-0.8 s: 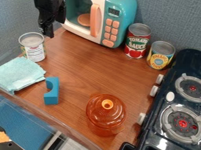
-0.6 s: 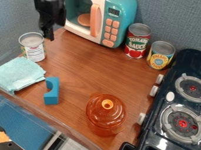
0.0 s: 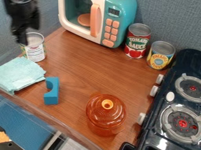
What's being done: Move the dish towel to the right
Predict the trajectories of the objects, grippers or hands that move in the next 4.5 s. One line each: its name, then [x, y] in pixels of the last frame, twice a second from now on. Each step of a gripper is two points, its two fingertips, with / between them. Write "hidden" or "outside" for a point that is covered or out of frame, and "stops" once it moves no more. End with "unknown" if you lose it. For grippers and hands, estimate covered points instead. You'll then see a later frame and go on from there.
light blue dish towel: [18, 74] [18, 74] [18, 74] [18, 74] [31, 77] [54, 75] [84, 74] [116, 74] [123, 74] [124, 74]
blue arch block: [52, 91] [52, 91] [52, 91] [52, 91] [55, 93] [59, 94] stops
black robot gripper: [25, 45]/[36, 29] [11, 63]/[23, 48] [3, 77]/[15, 61] [8, 81]/[18, 68] [22, 84]/[34, 71] [45, 81]/[57, 70] [76, 78]/[88, 67] [108, 76]/[119, 65] [112, 69]/[125, 57] [110, 61]/[124, 49]

